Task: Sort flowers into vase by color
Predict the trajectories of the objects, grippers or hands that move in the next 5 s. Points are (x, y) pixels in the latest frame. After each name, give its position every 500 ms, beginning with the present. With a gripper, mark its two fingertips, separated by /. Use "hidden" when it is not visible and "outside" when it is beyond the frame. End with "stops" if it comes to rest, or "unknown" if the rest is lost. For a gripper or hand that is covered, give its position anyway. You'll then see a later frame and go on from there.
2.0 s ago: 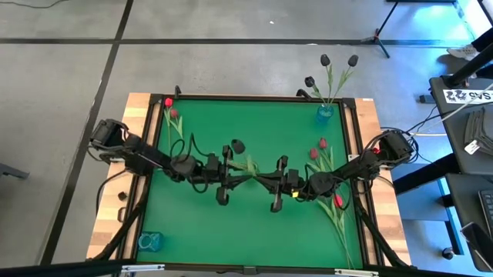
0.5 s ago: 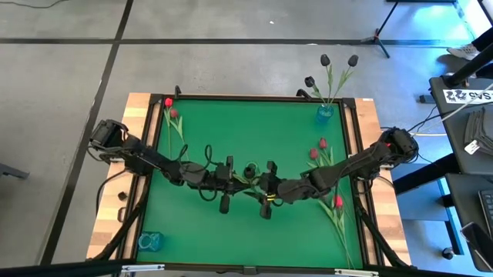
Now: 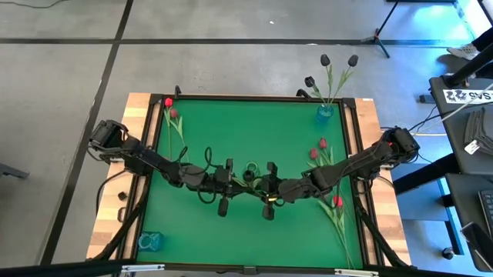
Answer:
black tulip: (249, 182) (271, 169) (344, 106) (348, 86) (355, 80) (362, 81) (363, 82) (356, 87) (347, 92) stops
robot's left gripper: (253, 187)/(253, 188) (231, 196)/(229, 204) (223, 199)/(223, 205) (231, 182)/(230, 188) (231, 179)/(231, 184) (233, 174)/(233, 179) (233, 176)/(233, 180) (233, 176)/(233, 180) (233, 175)/(233, 179) (231, 180)/(232, 184) (231, 181)/(231, 185)
robot's right gripper: (247, 193)/(247, 190) (260, 176)/(261, 176) (338, 101)/(339, 101) (329, 94)/(330, 94) (348, 76)/(349, 76) (353, 80)/(353, 80) (354, 82)/(355, 82) (348, 86)/(349, 86) (338, 94)/(340, 95) (336, 98)/(347, 99) (339, 123)/(348, 123)

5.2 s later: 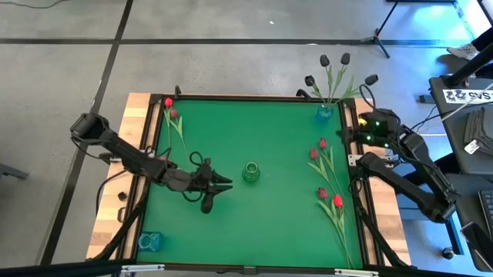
dark red tulip: (320, 168) (320, 168) (320, 168) (320, 168) (319, 168) (307, 166) (271, 155) (260, 139) (250, 150) (251, 151) (255, 148)
robot's left gripper: (232, 182)/(232, 187) (233, 187)/(234, 191) (234, 177)/(236, 181) (233, 181)/(235, 186) (228, 194)/(229, 198) (223, 202)/(223, 207) (220, 208)/(220, 213) stops
robot's right gripper: (336, 132)/(342, 132) (319, 152)/(322, 151) (313, 167)/(317, 166) (315, 159)/(319, 157) (311, 164)/(316, 162) (295, 157)/(295, 157) (269, 146)/(269, 146) (257, 131)/(257, 131) (248, 142)/(248, 141) (253, 151)/(259, 142) (266, 143)/(274, 135)

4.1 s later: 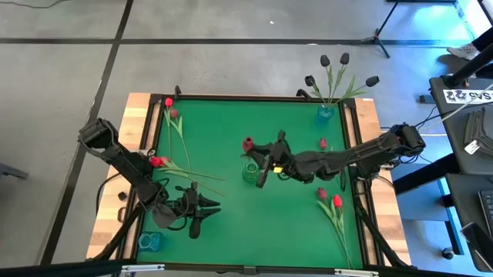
dark red tulip: (248, 154) (252, 151) (256, 148) (260, 145) stops
dark red tulip: (330, 162) (330, 162) (330, 162) (330, 162) (330, 162) (330, 162) (332, 162) (311, 168) (290, 174) (277, 166) (263, 157)
bright red tulip: (341, 224) (341, 224) (341, 224) (341, 224) (341, 224) (341, 224) (341, 224) (331, 227) (321, 230) stops
robot's right gripper: (245, 146)/(246, 144) (260, 150)/(266, 141) (269, 136)/(276, 128) (302, 150)/(309, 145) (320, 163)/(327, 160) (319, 149)/(326, 147) (323, 156)/(329, 154) (319, 160)/(320, 160) (283, 166)/(283, 166) (273, 161)/(274, 160) (256, 139)/(256, 139)

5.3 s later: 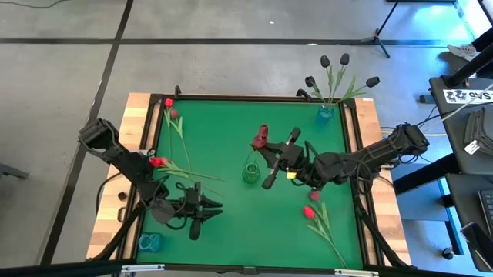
dark red tulip: (260, 145) (260, 145) (260, 145) (260, 145) (263, 147) (267, 157) stops
dark red tulip: (255, 152) (257, 154) (256, 155) (251, 155) (248, 156) (260, 163) (265, 165) stops
dark red tulip: (324, 219) (324, 219) (324, 219) (324, 219) (324, 219) (324, 219) (324, 219) (321, 218) (318, 217) (320, 157) (297, 108)
robot's right gripper: (254, 142)/(254, 141) (265, 142)/(265, 142) (254, 146)/(254, 145) (246, 151)/(251, 142) (257, 168)/(263, 156) (279, 193)/(285, 182) (308, 199)/(317, 190) (317, 207)/(324, 200) (313, 203)/(313, 202) (312, 147)/(312, 146) (296, 101)/(296, 101)

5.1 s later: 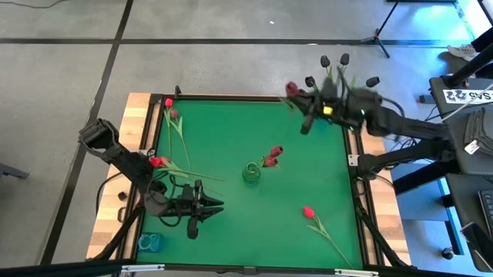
dark red tulip: (291, 100) (263, 119) (249, 130) (247, 140) (249, 145) (255, 146) (254, 151) (246, 167) stops
robot's left gripper: (223, 204)/(223, 209) (223, 202)/(223, 207) (224, 203)/(223, 208) (223, 201)/(223, 206) (203, 169)/(205, 173) (180, 151)/(186, 154) (171, 142)/(178, 143) (174, 132)/(180, 132) (173, 134)/(180, 133) (177, 130)/(184, 129) (176, 134)/(182, 132)
robot's right gripper: (288, 95)/(288, 95) (256, 109)/(256, 109) (245, 124)/(245, 124) (243, 134)/(243, 133) (246, 140)/(245, 127) (257, 141)/(256, 126) (259, 142)/(258, 127) (261, 147)/(263, 131) (277, 155)/(280, 135) (283, 181)/(284, 162) (281, 185)/(282, 166)

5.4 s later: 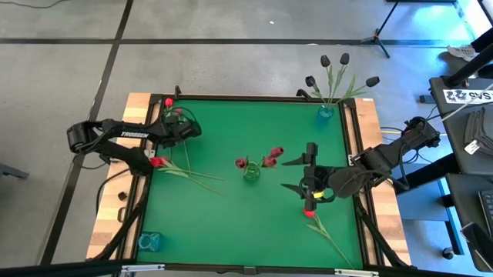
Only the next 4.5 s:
dark red tulip: (182, 132) (186, 133) (198, 130) (202, 144) (219, 176) (230, 184) (249, 165) (270, 139) (264, 139) (251, 146)
robot's left gripper: (181, 133)/(187, 131) (184, 133)/(187, 133) (201, 126)/(201, 126) (201, 159)/(201, 159) (220, 185)/(220, 185) (231, 191)/(231, 191) (228, 193)/(228, 198) (209, 209)/(209, 219) stops
robot's right gripper: (281, 184)/(282, 165) (280, 185)/(282, 167) (290, 197)/(287, 174) (265, 190)/(266, 167) (232, 188)/(235, 168) (230, 189)/(231, 180) (236, 186)/(236, 185) (272, 141)/(272, 140) (259, 136)/(259, 136) (250, 134)/(250, 133)

